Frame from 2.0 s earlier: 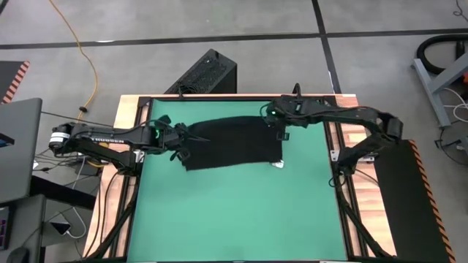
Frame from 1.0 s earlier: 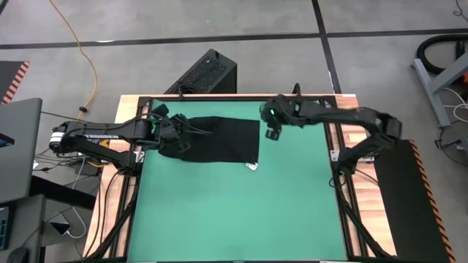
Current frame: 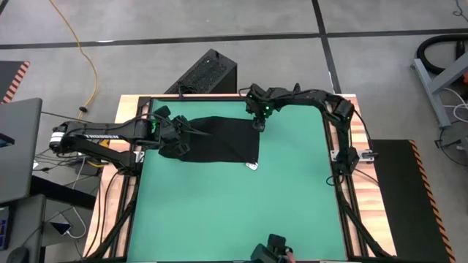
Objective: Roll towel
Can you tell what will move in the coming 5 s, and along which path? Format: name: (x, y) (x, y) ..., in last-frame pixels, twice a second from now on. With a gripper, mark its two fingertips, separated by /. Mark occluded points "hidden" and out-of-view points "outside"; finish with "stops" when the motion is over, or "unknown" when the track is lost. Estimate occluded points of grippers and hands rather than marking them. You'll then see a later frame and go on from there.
black towel: (210, 140) (214, 138) (221, 134) (230, 133) (238, 138) (239, 143) (238, 149) stops
robot's left gripper: (184, 124)/(184, 124) (184, 123)/(184, 123) (183, 114)/(183, 114) (185, 117)/(185, 117) (189, 116)/(189, 116) (192, 142)/(192, 142) (193, 164)/(194, 166) (191, 162)/(193, 170) (188, 154)/(191, 162) (194, 157)/(195, 165) (193, 158)/(194, 163)
robot's right gripper: (255, 123)/(258, 115) (260, 123)/(260, 123) (265, 116)/(265, 116) (282, 125)/(282, 125) (292, 130)/(292, 130) (287, 153)/(287, 153) (286, 167)/(286, 167) stops

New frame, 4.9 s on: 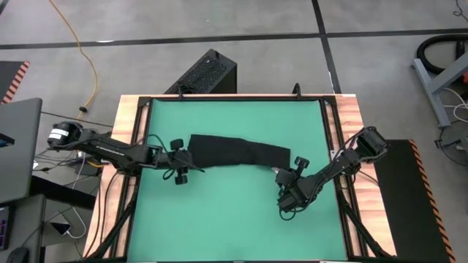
black towel: (238, 152) (238, 152) (238, 151) (238, 150) (238, 150) (238, 150) (238, 150) (238, 149) (230, 150) (219, 149) (214, 148)
robot's left gripper: (193, 158)/(194, 164) (193, 160)/(193, 160) (195, 156)/(195, 157) (193, 158)/(194, 161) (193, 154)/(194, 161) (193, 155)/(194, 161) (192, 159)/(192, 159) (191, 151)/(191, 151) (182, 131)/(182, 131) (177, 124)/(177, 124) (178, 126)/(178, 126)
robot's right gripper: (285, 170)/(285, 170) (285, 170)/(285, 170) (282, 171)/(282, 171) (282, 171)/(282, 171) (282, 171)/(282, 171) (282, 171)/(282, 171) (281, 172)/(281, 172) (279, 167)/(279, 167) (286, 138)/(286, 138) (281, 135)/(282, 134) (253, 163)/(254, 153)

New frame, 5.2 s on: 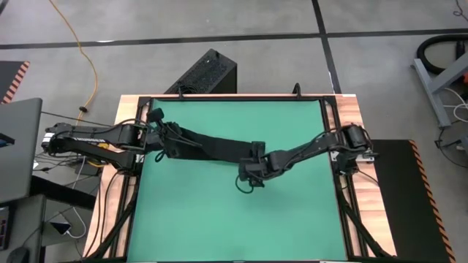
black towel: (214, 148) (214, 148) (214, 148) (215, 149) (216, 150) (216, 150) (224, 159) (232, 167) stops
robot's left gripper: (178, 126)/(178, 126) (177, 126)/(177, 126) (177, 126)/(177, 126) (177, 126)/(177, 126) (177, 127)/(177, 127) (178, 129)/(178, 129) (189, 157)/(189, 157) stops
robot's right gripper: (248, 165)/(249, 156) (252, 171)/(252, 164) (258, 170)/(259, 163) (260, 164)/(260, 160) (261, 159)/(261, 159) (265, 149)/(265, 149) (276, 180)/(276, 180) (276, 187)/(276, 182) (275, 189)/(277, 182) (266, 193)/(267, 186) (269, 194)/(270, 188)

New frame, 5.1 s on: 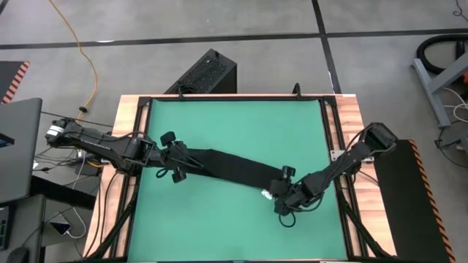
black towel: (233, 167) (233, 167) (233, 167) (233, 166) (231, 164) (230, 162) (231, 182) (230, 172) (230, 160) (230, 151) (230, 144)
robot's left gripper: (190, 155)/(190, 155) (190, 155)/(190, 155) (190, 155)/(190, 155) (190, 156)/(190, 156) (189, 146)/(189, 146) (180, 146)/(180, 146) (178, 169)/(178, 169) (179, 154)/(179, 154) (182, 137)/(182, 137) (182, 127)/(182, 127) (184, 120)/(186, 123)
robot's right gripper: (272, 192)/(273, 186) (277, 196)/(277, 190) (279, 189)/(279, 188) (280, 180)/(280, 180) (283, 150)/(283, 150) (283, 147)/(283, 147) (287, 168)/(287, 168) (282, 155)/(282, 155) (279, 134)/(279, 134) (275, 121)/(276, 119) (269, 111)/(271, 108)

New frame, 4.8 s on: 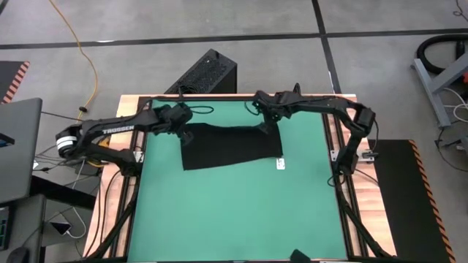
black towel: (230, 145) (230, 142) (230, 142) (229, 143) (227, 148) (226, 153) (224, 156) (224, 156) (225, 157) (217, 172) (211, 181)
robot's left gripper: (184, 123)/(184, 124) (199, 121)/(201, 125) (210, 135)/(210, 137) (201, 149)/(201, 149) (192, 145)/(192, 145) (206, 140)/(206, 140) (211, 158)/(211, 158) (223, 167)/(223, 167) (236, 169)/(236, 169) (223, 191)/(223, 191) (211, 182)/(211, 182)
robot's right gripper: (269, 117)/(271, 115) (261, 114)/(262, 110) (255, 132)/(255, 128) (268, 135)/(269, 131) (260, 169)/(262, 164) (243, 164)/(244, 159) (231, 132)/(232, 127) (236, 142)/(237, 137) (253, 163)/(253, 157) (254, 167)/(254, 161) (275, 131)/(277, 122)

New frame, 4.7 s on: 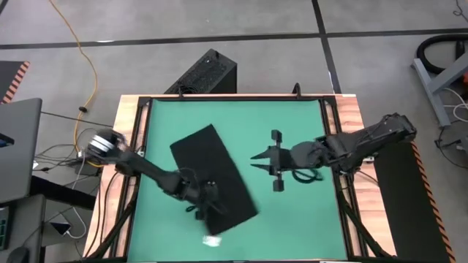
robot's left gripper: (216, 196)/(216, 196) (190, 151)/(190, 151) (173, 125)/(173, 125) (211, 195)/(211, 195) (235, 260)/(235, 260) (220, 176)/(220, 176) (165, 109)/(165, 109) (144, 115)/(144, 115) (140, 109)/(140, 109) (154, 145)/(154, 145) (200, 208)/(200, 208)
robot's right gripper: (253, 164)/(253, 157) (313, 87)/(316, 77) (343, 110)/(341, 102) (278, 234)/(273, 226) outside (342, 243)/(337, 230) (359, 161)/(357, 151) (388, 105)/(385, 95) (401, 79)/(398, 69) (375, 106)/(375, 95) (258, 214)/(258, 207)

